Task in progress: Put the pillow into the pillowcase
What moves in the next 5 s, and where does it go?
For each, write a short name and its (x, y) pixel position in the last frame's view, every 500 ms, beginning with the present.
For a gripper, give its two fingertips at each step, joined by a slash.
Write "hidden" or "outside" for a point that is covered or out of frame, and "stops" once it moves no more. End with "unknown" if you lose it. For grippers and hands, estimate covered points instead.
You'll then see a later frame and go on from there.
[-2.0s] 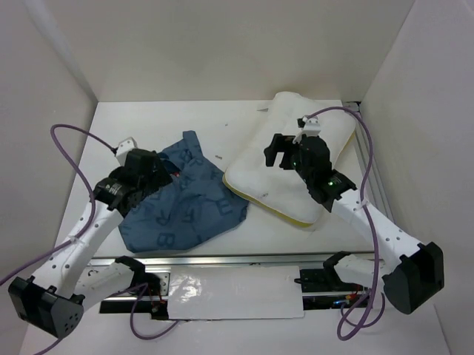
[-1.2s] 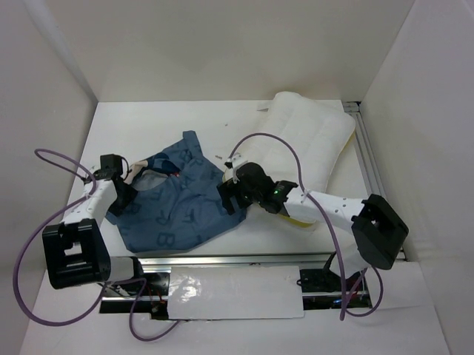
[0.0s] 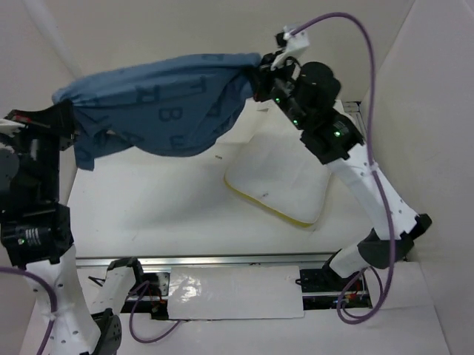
blue patterned pillowcase: (159, 105) (213, 127) (220, 160) (220, 160) (220, 160) (219, 158) (222, 150) (240, 116) (221, 98) (207, 116) (187, 92)
robot's left gripper: (67, 98)/(67, 98) (122, 122)/(122, 122) (143, 174)/(160, 160) (178, 197)/(193, 191) (178, 226)/(195, 219) (189, 214)/(189, 214) (174, 187)/(174, 187) (116, 115)/(116, 115) (41, 54)/(41, 54) (63, 30)/(63, 30) (50, 21)/(50, 21)
robot's right gripper: (245, 69)/(245, 69) (265, 42)/(265, 42) (251, 121)/(273, 117) (262, 157)/(286, 155) (256, 184)/(277, 180) (264, 179)/(264, 179) (278, 148)/(278, 148) (341, 37)/(341, 37) outside outside outside

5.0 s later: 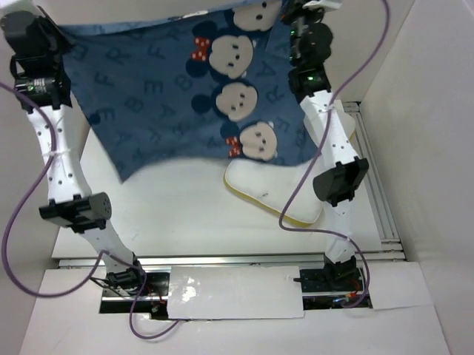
blue patterned pillowcase: (187, 90) (192, 117) (194, 141) (191, 156) (194, 157) (193, 159) (193, 161) (193, 171) (193, 199) stops
robot's left gripper: (54, 26)/(54, 26) (64, 103)/(64, 103) (117, 197)/(117, 197) (134, 201)/(134, 201) (162, 211)/(181, 199) (153, 165)/(170, 156) (150, 172)/(151, 172) (168, 188)/(168, 188) (207, 237)/(207, 237) (203, 198)/(221, 198) (193, 154)/(219, 152)
robot's right gripper: outside (289, 57)/(289, 57) (271, 161)/(271, 161) (270, 145)/(270, 145) (282, 147)/(304, 148) (252, 120)/(263, 119) (218, 147)/(228, 144) (191, 150)/(200, 147) (160, 191)/(163, 186) (183, 152)/(197, 145) (255, 142)/(277, 140)

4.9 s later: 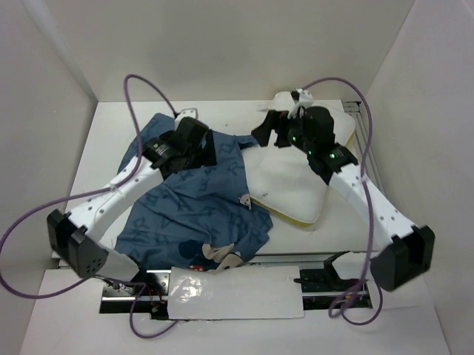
blue patterned pillowcase: (190, 200) (190, 200) (188, 200) (187, 204) (193, 174) (169, 149) (149, 154) (167, 173) (179, 188) (174, 186) (168, 184)
robot's left gripper: (185, 162)/(212, 159) (224, 145)/(245, 146) (221, 151)/(221, 151) (198, 126)/(198, 126) (149, 103)/(149, 103) outside outside (70, 95)/(70, 95) (108, 120)/(108, 120) (88, 109)/(107, 98) (117, 129)/(139, 119)
robot's right gripper: (253, 131)/(275, 129) (253, 216)/(275, 211) (250, 241)/(274, 236) (257, 229)/(266, 228) (257, 169)/(257, 169) (280, 76)/(280, 76) (282, 61)/(282, 61) (237, 70)/(237, 70) (236, 100)/(236, 100) (228, 105)/(233, 103) (223, 117)/(242, 112)

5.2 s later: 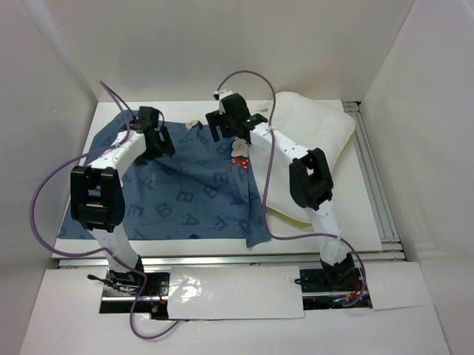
blue patterned pillowcase: (166, 183) (167, 183) (169, 183) (150, 186) (144, 195) (144, 195) (148, 190) (152, 185) stops
white pillow with yellow trim: (291, 159) (293, 160) (295, 161) (295, 161) (293, 161) (293, 161) (294, 161) (295, 161) (294, 161) (294, 161) (313, 164)
robot's left gripper: (147, 163)/(169, 155) (160, 181)/(181, 174) (172, 175)/(172, 175) (125, 198)/(125, 198) (129, 191)/(138, 184) (165, 166)/(181, 162) (180, 165)/(180, 165) (171, 150)/(171, 150) (162, 139)/(162, 139) (141, 130)/(163, 122) (172, 197)/(194, 192)
robot's right gripper: (215, 135)/(234, 127) (230, 160)/(250, 152) (231, 152)/(254, 144) (212, 171)/(230, 161) (197, 190)/(212, 180) (207, 164)/(223, 160) (214, 165)/(214, 165) (241, 128)/(241, 128) (248, 117)/(265, 111) (236, 140)/(258, 132) (266, 176)/(289, 178)

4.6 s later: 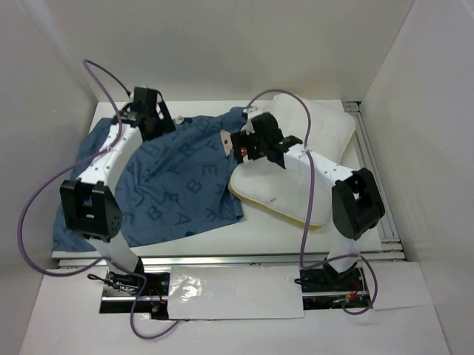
blue patterned pillowcase: (153, 181) (153, 181) (153, 181) (154, 182) (163, 184) (174, 185) stops
white pillow with yellow trim: (294, 161) (315, 164) (336, 167) stops
robot's left gripper: (147, 140)/(170, 131) (172, 198)/(194, 192) (172, 200)/(194, 194) (173, 203)/(194, 197) (167, 211)/(188, 203) (163, 214)/(185, 207) (224, 177)/(240, 178) (231, 180)/(246, 182) (233, 180)/(233, 180) (229, 170)/(229, 170) (229, 166)/(229, 166)
robot's right gripper: (236, 156)/(257, 148) (279, 176)/(303, 180) (224, 189)/(247, 183) (221, 202)/(227, 201) (269, 202)/(269, 202) (275, 217)/(301, 218) (273, 189)/(300, 191) (289, 175)/(314, 181) (293, 180)/(317, 186) (298, 139)/(323, 144) (316, 127)/(337, 134)

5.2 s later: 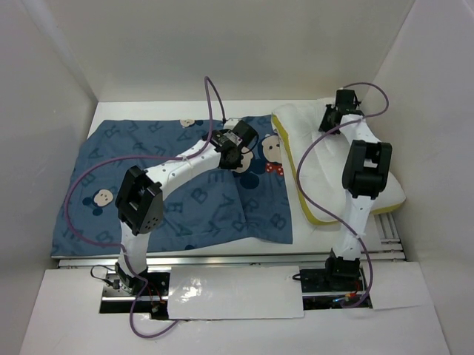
blue patterned pillowcase: (175, 184) (175, 184) (175, 184) (172, 185) (169, 186) (165, 186) (162, 187) (160, 189) (159, 192) stops
white pillow with yellow trim: (336, 163) (331, 171) (315, 184) (306, 189) (294, 195) (286, 196) (282, 196) (279, 206) (276, 207) (272, 208) (272, 208)
robot's left gripper: (229, 166)/(229, 166) (226, 167)/(226, 167) (224, 167)/(224, 167) (223, 164)/(223, 164) (222, 169)/(222, 169) (226, 173)/(226, 173) (222, 176)/(222, 176) (219, 174)/(219, 174) (199, 184)/(222, 181) (190, 162)/(213, 158) (203, 162)/(206, 162)
robot's right gripper: (319, 131)/(322, 132) (319, 133)/(319, 133) (298, 155)/(298, 155) (280, 164)/(280, 164) (263, 178)/(263, 178) (254, 167)/(254, 167) (260, 163)/(260, 163) (241, 171)/(241, 171) (228, 187)/(246, 182) (241, 147)/(261, 145) (231, 162)/(246, 155)

